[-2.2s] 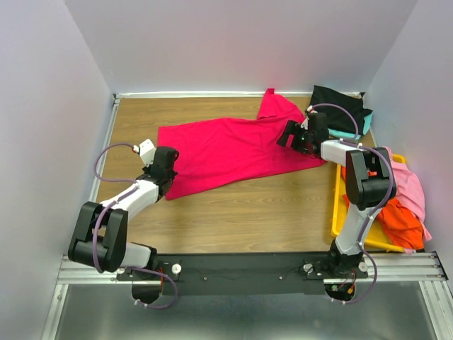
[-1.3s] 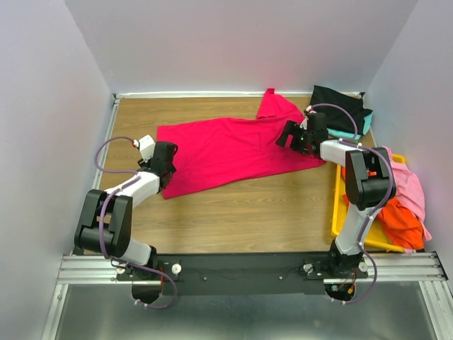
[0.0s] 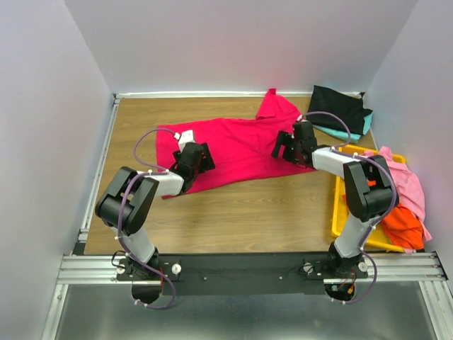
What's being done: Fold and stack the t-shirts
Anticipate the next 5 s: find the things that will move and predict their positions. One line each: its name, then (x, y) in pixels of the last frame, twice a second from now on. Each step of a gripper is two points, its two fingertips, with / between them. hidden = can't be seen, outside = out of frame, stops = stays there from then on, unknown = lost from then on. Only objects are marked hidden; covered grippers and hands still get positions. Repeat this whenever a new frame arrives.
crimson t-shirt: (236, 148) (238, 154) (241, 158) (241, 159) (242, 163) (243, 167) (243, 168) (245, 171) (247, 178) (246, 183) (246, 183)
robot's left gripper: (193, 164)/(211, 159) (189, 170)/(207, 165) (187, 156)/(206, 151) (192, 168)/(210, 165) (194, 174)/(211, 171) (192, 172)/(211, 169) (206, 178)/(225, 177) (208, 183)/(227, 181) (213, 192)/(232, 190) (208, 198)/(228, 195) (204, 168)/(226, 164)
robot's right gripper: (272, 155)/(290, 160) (266, 173)/(285, 177) (271, 166)/(291, 170) (272, 170)/(292, 173) (274, 179)/(295, 182) (275, 185)/(295, 187) (264, 183)/(285, 184) (266, 186)/(287, 187) (268, 193)/(289, 195) (269, 194)/(290, 196) (266, 173)/(288, 176)

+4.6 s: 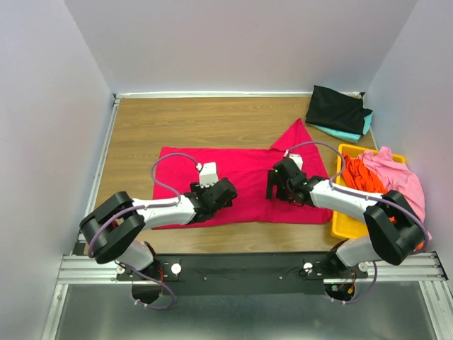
robot's left gripper: (206, 199)/(226, 197) (192, 153)/(213, 148) (156, 146)/(176, 139) (152, 141)/(171, 135) (150, 143)/(169, 138) (149, 146)/(167, 141) (152, 145)/(165, 142) (154, 147)/(165, 145) (161, 146)/(165, 146) (163, 148)/(163, 148) (159, 136)/(159, 136)
robot's right gripper: (269, 194)/(291, 195) (263, 154)/(286, 157) (291, 119)/(311, 126) (292, 114)/(308, 121) (290, 118)/(300, 123) (294, 120)/(295, 121) (293, 121)/(295, 122) (293, 122)/(294, 122) (293, 122)/(294, 122) (294, 124)/(294, 124) (297, 112)/(297, 112)

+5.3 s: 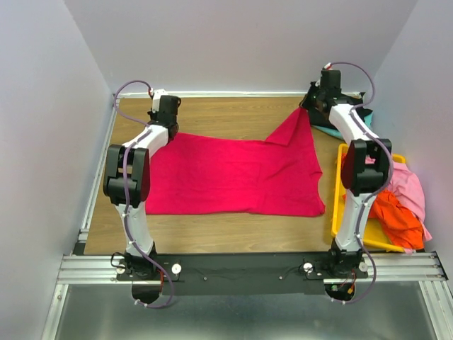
crimson t-shirt: (239, 173) (237, 171) (236, 178) (234, 182) stops
robot's left gripper: (156, 128)/(156, 128) (151, 129)/(151, 129) (147, 139)/(147, 139) (144, 151)/(144, 151) (136, 164)/(150, 157) (156, 153)/(174, 147) (160, 155)/(177, 150) (160, 155)/(178, 150) (162, 157)/(179, 152) (163, 160)/(180, 155) (163, 160)/(181, 155)
robot's right gripper: (300, 105)/(300, 105) (306, 122)/(306, 122) (312, 134)/(312, 134) (314, 159)/(314, 159) (304, 170)/(316, 173) (279, 182)/(288, 182) (270, 193)/(278, 192) (273, 194)/(283, 194) (283, 191)/(285, 191) (280, 181)/(280, 181) (292, 175)/(301, 176)

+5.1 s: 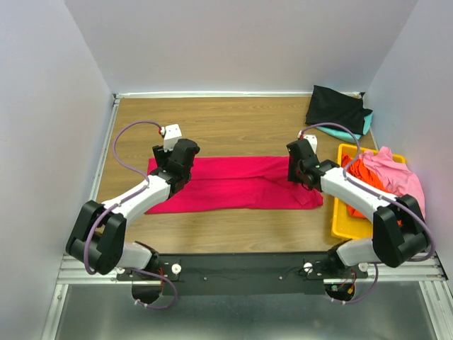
robot's right gripper: (292, 175)/(302, 176) (274, 176)/(283, 176) (276, 185)/(284, 184) (283, 182)/(290, 182) (287, 183)/(287, 183) (287, 183)/(287, 183) (285, 185)/(291, 185) (289, 185)/(289, 185) (281, 184)/(281, 184) (272, 194)/(272, 194) (265, 197)/(277, 196)

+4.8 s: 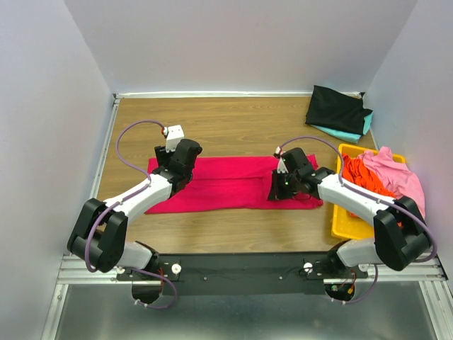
crimson t-shirt: (234, 183) (234, 183) (233, 183) (228, 181) (219, 177) stops
robot's left gripper: (165, 161)/(182, 158) (177, 156)/(195, 153) (212, 158)/(229, 158) (196, 163)/(212, 161) (197, 156)/(213, 154) (229, 152)/(245, 153) (245, 169)/(260, 172) (246, 177)/(260, 180) (247, 179)/(260, 181) (247, 181)/(258, 184) (247, 185)/(257, 187)
robot's right gripper: (268, 198)/(270, 198) (268, 179)/(285, 179) (272, 173)/(288, 174) (264, 168)/(279, 169) (251, 161)/(266, 161) (272, 163)/(290, 165) (287, 185)/(300, 188) (287, 182)/(297, 184) (288, 183)/(292, 183) (289, 181)/(289, 181) (289, 184)/(289, 184)

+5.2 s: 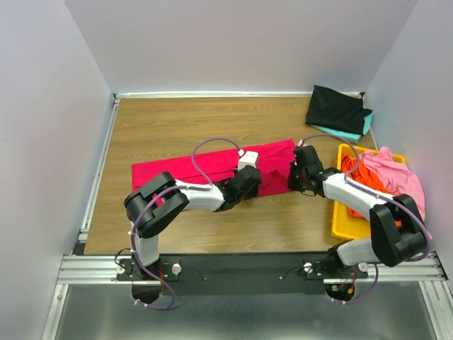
robot's left gripper: (248, 184)/(257, 186) (252, 183)/(260, 185) (251, 184)/(257, 185) (253, 185)/(253, 185) (248, 188)/(248, 188) (249, 191)/(249, 191) (233, 173)/(256, 178) (204, 161)/(226, 165) (210, 169)/(230, 174) (217, 183)/(235, 188) (241, 190)/(257, 196)
robot's right gripper: (289, 185)/(289, 185) (289, 186)/(289, 186) (289, 186)/(289, 186) (289, 184)/(289, 184) (291, 187)/(291, 187) (291, 189)/(297, 190) (279, 169)/(300, 171) (269, 159)/(289, 162) (267, 163)/(286, 168) (261, 146)/(279, 150) (256, 129)/(274, 133)

